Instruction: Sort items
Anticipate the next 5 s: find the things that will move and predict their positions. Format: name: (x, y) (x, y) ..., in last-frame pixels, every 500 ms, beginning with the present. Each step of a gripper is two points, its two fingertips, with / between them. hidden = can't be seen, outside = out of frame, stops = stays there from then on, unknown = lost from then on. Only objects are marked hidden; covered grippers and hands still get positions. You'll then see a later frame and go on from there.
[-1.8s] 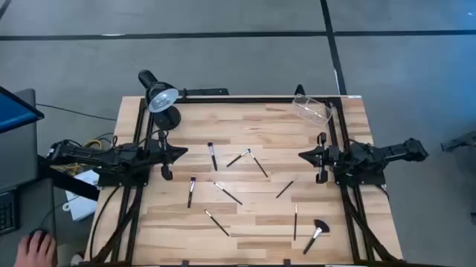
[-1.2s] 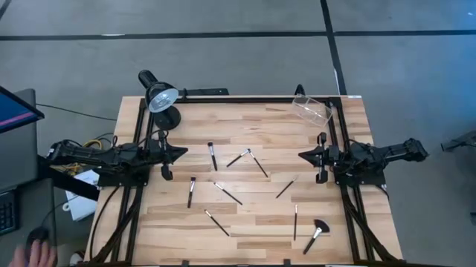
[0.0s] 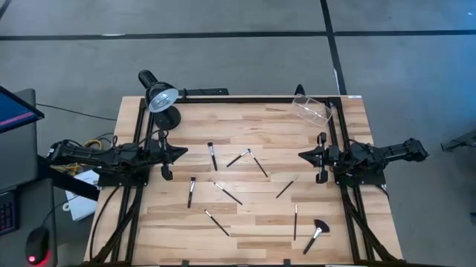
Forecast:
thin makeup brush with black handle: (238, 158) (238, 158) (238, 158) (238, 158) (238, 158) (238, 158) (238, 158) (238, 158) (238, 158) (238, 154) (239, 146)
robot's left gripper: (188, 150)/(188, 150) (188, 149)/(188, 150) (186, 146)/(186, 146) (200, 150)/(201, 151) (223, 150)/(225, 155) (234, 151)/(237, 156) (238, 152)/(240, 157) (236, 154)/(239, 159) (235, 155)/(238, 160) (234, 158)/(234, 158) (235, 149)/(235, 149)
robot's right gripper: (298, 155)/(298, 155) (298, 155)/(298, 155) (301, 153)/(301, 153) (302, 141)/(302, 141) (296, 139)/(296, 139) (286, 135)/(286, 135) (281, 136)/(281, 136) (280, 138)/(280, 138) (280, 141)/(280, 141) stops

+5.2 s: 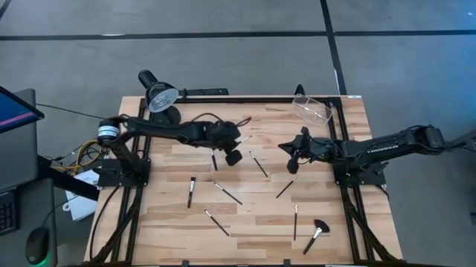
thin makeup brush with black handle: (239, 143) (239, 141) (236, 143) (236, 145) (236, 145) (236, 145) (251, 129) (278, 107) (292, 98) hidden hidden
robot's right gripper: (277, 146)/(277, 146) (263, 146)/(263, 144) (247, 147)/(246, 139) (241, 143)/(240, 135) (239, 142)/(238, 135) (238, 139)/(238, 138) (249, 122)/(249, 122) (279, 98)/(280, 98) (299, 92)/(299, 92) (308, 87)/(309, 87) (311, 87)/(311, 87)

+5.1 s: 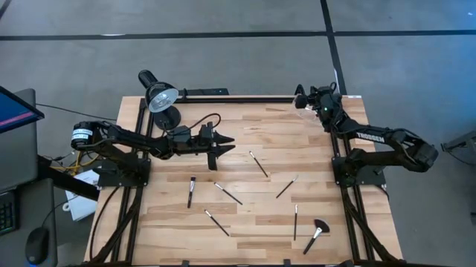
robot's left gripper: (235, 141)/(235, 146) (235, 141)/(235, 146) (235, 141)/(235, 146) (235, 141)/(235, 146) (235, 141)/(235, 146) (235, 141)/(235, 146) (235, 141)/(235, 147) (234, 137)/(235, 142) (234, 140)/(235, 145) (234, 165)/(234, 169) (215, 168)/(215, 168)
robot's right gripper: (311, 87)/(312, 87) (308, 87)/(308, 87) (306, 89)/(307, 89) (304, 91)/(305, 91) (300, 90)/(301, 90) (295, 90)/(299, 90) (295, 93)/(300, 91) (273, 135)/(276, 133) (267, 177)/(269, 173) (259, 181)/(262, 178) (255, 174)/(258, 170)

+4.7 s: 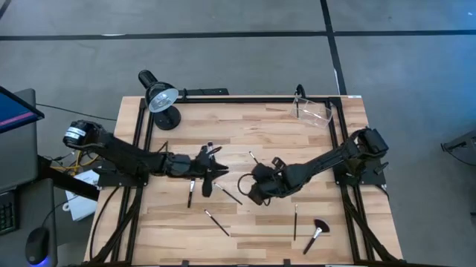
thin makeup brush with black handle: (258, 164) (258, 164) (258, 164) (258, 164) (260, 163) (261, 162) (264, 157) (267, 144) (285, 117) (299, 96) (301, 94)
robot's left gripper: (228, 169)/(228, 172) (214, 171)/(214, 172) (213, 175)/(213, 175) (213, 176)/(213, 176) (213, 176)/(213, 176) (213, 176)/(213, 176) (212, 177)/(212, 177) (212, 179)/(212, 179) (212, 180)/(212, 180) (213, 173)/(213, 173) (214, 172)/(214, 172)
robot's right gripper: (256, 179)/(259, 175) (255, 167)/(258, 163) (254, 163)/(258, 159) (254, 160)/(257, 157) (255, 160)/(256, 158) (257, 160)/(258, 160) (256, 152)/(256, 152) (260, 140)/(260, 140) (280, 111)/(280, 111) (299, 90)/(299, 90) (299, 87)/(300, 87)

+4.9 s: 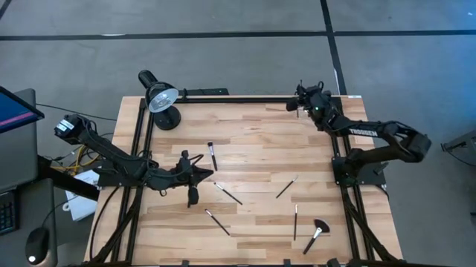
thin makeup brush with black handle: (301, 93) (300, 99) (298, 104) stops
robot's left gripper: (214, 172)/(214, 172) (214, 172)/(214, 172) (214, 173)/(214, 173) (214, 174)/(214, 174) (214, 175)/(214, 175) (215, 168)/(215, 169) (215, 161)/(215, 161) (214, 159)/(214, 159) (215, 146)/(215, 146) (213, 139)/(215, 140) (208, 126)/(211, 128)
robot's right gripper: (300, 88)/(300, 88) (298, 89)/(299, 89) (297, 94)/(298, 94) (293, 99)/(295, 99) (292, 110)/(294, 108) (283, 148)/(285, 146) (274, 155)/(276, 153) (268, 144)/(270, 142) (257, 135)/(259, 133) (256, 121)/(257, 119) (258, 122)/(259, 119)

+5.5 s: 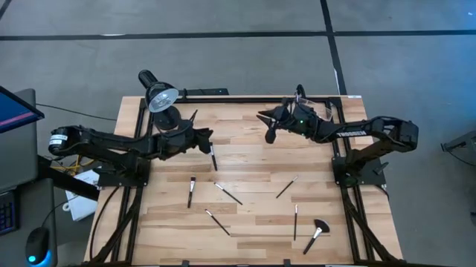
thick makeup brush with dark bristles: (213, 156) (213, 156) (213, 156) (213, 156) (212, 156) (208, 157) (211, 154) (227, 147) (246, 140) (250, 142) (250, 142)
robot's left gripper: (210, 130)/(213, 132) (205, 144)/(209, 146) (206, 146)/(210, 147) (204, 147)/(212, 148) (206, 150)/(213, 150) (207, 150)/(209, 151) (210, 151)/(211, 151) (233, 136)/(234, 137) (232, 128)/(232, 128) (228, 119)/(228, 120) (225, 126)/(226, 127)
robot's right gripper: (257, 116)/(258, 113) (256, 126)/(256, 123) (262, 124)/(263, 122) (263, 122)/(265, 119) (261, 126)/(263, 124) (262, 127)/(263, 125) (261, 131)/(261, 128) (259, 130)/(260, 127) (263, 129)/(263, 126) (261, 123)/(262, 121) (255, 130)/(257, 128)

